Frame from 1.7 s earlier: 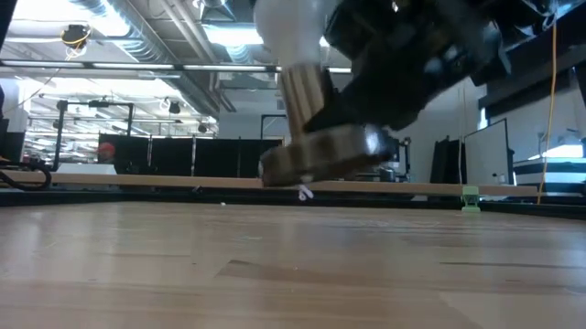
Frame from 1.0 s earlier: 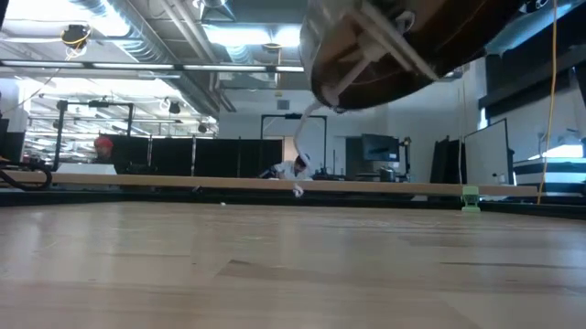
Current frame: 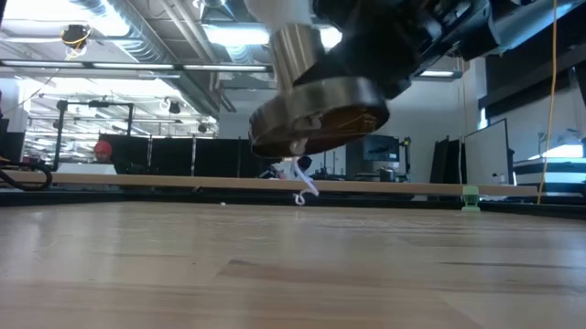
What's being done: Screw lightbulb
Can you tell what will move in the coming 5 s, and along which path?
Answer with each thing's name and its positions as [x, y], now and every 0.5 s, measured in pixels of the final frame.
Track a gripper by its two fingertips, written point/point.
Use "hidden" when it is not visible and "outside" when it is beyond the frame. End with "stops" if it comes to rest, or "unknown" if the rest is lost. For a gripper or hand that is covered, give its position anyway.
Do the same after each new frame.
white light bulb: [282, 5] [283, 23] [284, 42] [282, 48] [282, 47] [267, 82] [263, 95] [267, 97] stops
metal lamp socket with round base: [313, 97] [310, 114] [307, 132] [305, 138] [304, 136] [282, 178] [267, 191] stops
robot's left gripper: outside [277, 0]/outside [267, 34]/outside [275, 41]/[295, 4] [277, 22]/outside [219, 3]/outside [199, 71]/[197, 48] [200, 101]/[195, 78] [216, 128]/[207, 112] [218, 180]/[209, 179] [237, 193]/[237, 189]
robot's right gripper: [292, 92]/[283, 113] [285, 135]/[289, 140] [287, 139]/[291, 143] [288, 142]/[293, 145] [288, 142]/[292, 144] [266, 188]/[272, 185] [247, 202]/[264, 197] [275, 129]/[283, 139] [309, 85]/[309, 99] [306, 43]/[307, 63] outside/[291, 0]

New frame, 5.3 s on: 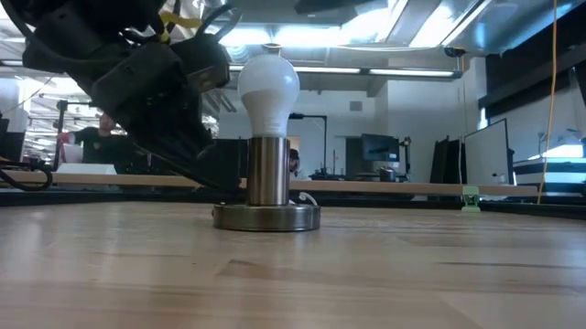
white light bulb: [268, 98] [281, 100] [287, 101] [288, 101] [289, 101] [290, 101] [294, 96] [298, 90] [289, 99] stops
metal lamp socket with round base: [267, 191] [280, 191] [286, 191] stops
robot's left gripper: [243, 186]/[244, 178] [252, 197]/[260, 190] [255, 205]/[264, 201] [256, 204]/[263, 202] [260, 201]/[266, 197] [261, 200]/[268, 195] stops
robot's right gripper: outside/[298, 12] [312, 1]/[305, 32] [278, 11]/[284, 41] [297, 23]/[301, 53] [293, 51]/[302, 78] [266, 76]/[283, 102] [277, 77]/[278, 94] [309, 74]/[272, 75] [287, 65]/[258, 76] [272, 39]/[286, 73] [268, 85]/[291, 112]

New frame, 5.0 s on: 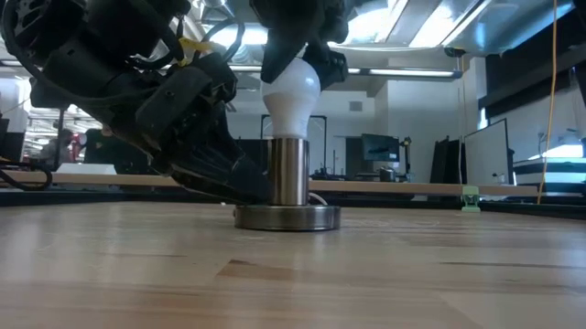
robot's right gripper: [268, 85]/[291, 112] [294, 87]/[280, 103] [302, 87]/[265, 96] [286, 46]/[259, 60] [322, 21]/[306, 52] [263, 11]/[280, 50] [301, 10]/[313, 32] [264, 5]/[277, 46] outside/[249, 11] [280, 34]/[306, 73] [272, 71]/[302, 103]

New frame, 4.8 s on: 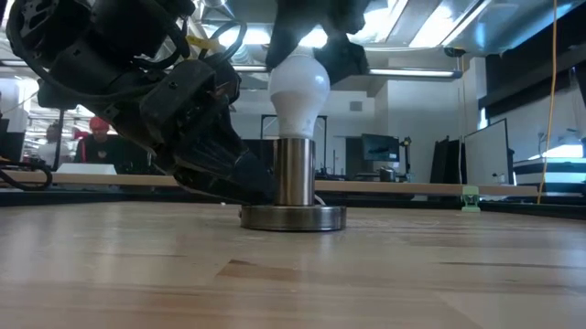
white light bulb: [299, 99] [297, 99] [295, 90] [303, 70] [359, 49] [440, 157] [443, 172] [446, 187] [449, 198] stops
metal lamp socket with round base: [294, 191] [294, 191] [290, 191] [287, 191] [287, 191] [287, 191] [282, 191] [278, 191] stops
robot's left gripper: [263, 202]/[273, 190] [264, 201]/[274, 190] [264, 201]/[274, 190] [263, 202]/[273, 191] [263, 202]/[273, 191] [265, 200]/[274, 189] [265, 199]/[274, 187] [248, 177]/[250, 160] [225, 129]/[225, 96] [227, 74]/[227, 34] [230, 45]/[228, 16]
robot's right gripper: [272, 70]/[301, 102] [269, 75]/[298, 108] [284, 83]/[291, 103] [303, 60]/[270, 68] [376, 13]/[352, 36] [453, 167]/[439, 164] [433, 206]/[426, 202] [399, 179]/[393, 177] [379, 172]/[377, 171] [382, 171]/[383, 171] [356, 109]/[356, 116]

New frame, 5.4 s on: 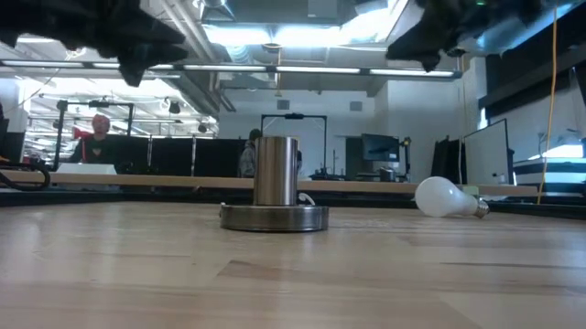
robot's left gripper: [188, 49]/[185, 35] [175, 65]/[173, 54] [167, 76]/[163, 68] [161, 72]/[157, 64] [160, 77]/[155, 70] [152, 68]/[146, 60] stops
robot's right gripper: [385, 53]/[384, 58] [423, 65]/[423, 65] [436, 81]/[436, 81] [445, 84]/[445, 84] [447, 83]/[447, 83] [449, 104]/[449, 104] [450, 96]/[450, 97] stops

